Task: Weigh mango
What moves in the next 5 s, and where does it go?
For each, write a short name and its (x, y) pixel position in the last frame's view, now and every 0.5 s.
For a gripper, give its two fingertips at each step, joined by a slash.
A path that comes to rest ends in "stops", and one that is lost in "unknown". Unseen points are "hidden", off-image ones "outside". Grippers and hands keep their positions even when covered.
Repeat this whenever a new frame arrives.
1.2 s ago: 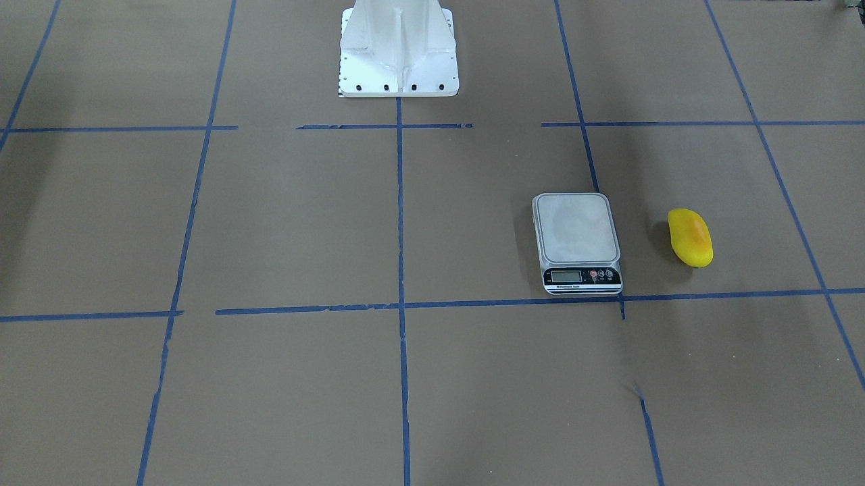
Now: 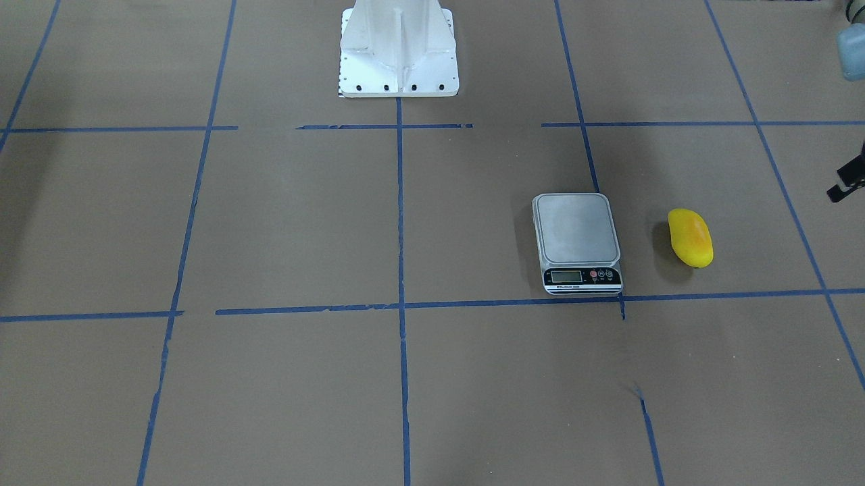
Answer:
yellow mango: (691, 238) (691, 238) (686, 238) (680, 237) (681, 237) (681, 226) (680, 210) (656, 212) (620, 224) (591, 234) (591, 234)
robot's left gripper: outside/(830, 198) (765, 222)/(721, 223) (707, 241)/(665, 240) (700, 245)/(658, 245) (700, 244)/(661, 243) (701, 224)/(673, 223) (708, 207)/(678, 207) (654, 222)/(623, 224) (606, 236)/(577, 239) (608, 237)/(573, 240) (663, 224)/(614, 224)

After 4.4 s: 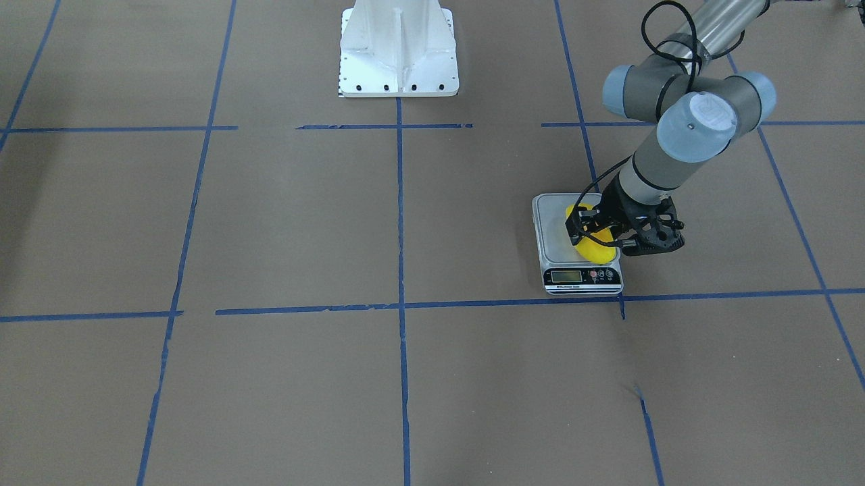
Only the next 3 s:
robot's left gripper: (606, 238)/(575, 241) (644, 223)/(597, 224) (812, 230)/(753, 226) outside outside stops

